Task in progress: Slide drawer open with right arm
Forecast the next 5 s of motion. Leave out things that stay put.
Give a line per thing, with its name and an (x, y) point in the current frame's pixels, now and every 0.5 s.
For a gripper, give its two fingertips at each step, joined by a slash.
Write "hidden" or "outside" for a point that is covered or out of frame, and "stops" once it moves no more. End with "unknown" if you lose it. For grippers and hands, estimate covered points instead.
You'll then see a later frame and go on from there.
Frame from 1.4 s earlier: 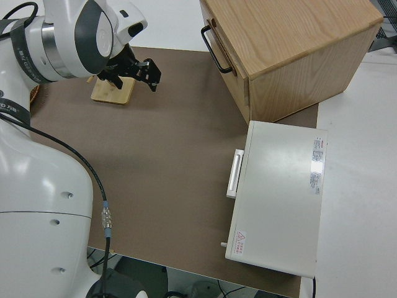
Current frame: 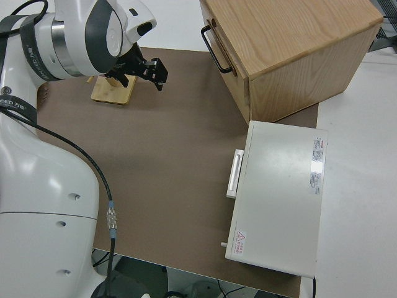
black two-finger gripper: (160, 90)/(127, 86) (162, 82)/(132, 85) (164, 74)/(137, 83) (168, 59)/(150, 77) (172, 46)/(163, 70) (175, 43)/(172, 67) (178, 40)/(181, 64) (187, 39)/(192, 60) (200, 39)/(203, 55) (212, 39)/(215, 50) (217, 40)/(219, 47)

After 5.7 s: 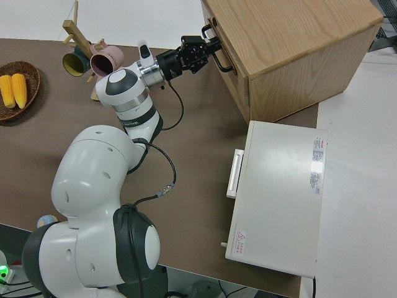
wooden drawer with black handle: (268, 36) (263, 38) (244, 46) (221, 56) (202, 64) (189, 70) (187, 71) stops
small green packet: hidden hidden hidden (199, 76) (182, 83) (169, 89) (168, 91) stops
black two-finger gripper: (218, 41)/(220, 45) (210, 43)/(211, 47) (189, 51)/(191, 56) (166, 61)/(168, 66) (147, 69)/(149, 74) (133, 74)/(136, 81) (126, 71)/(132, 84) (119, 69)/(129, 87) (106, 72)/(116, 93) (92, 78)/(97, 98) (93, 77)/(88, 95)

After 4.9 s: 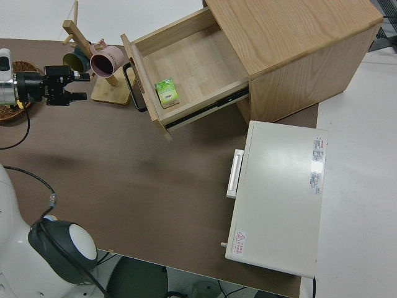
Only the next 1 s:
black two-finger gripper: (90, 77)/(87, 96) (113, 78)/(95, 89) (136, 79)/(104, 83)

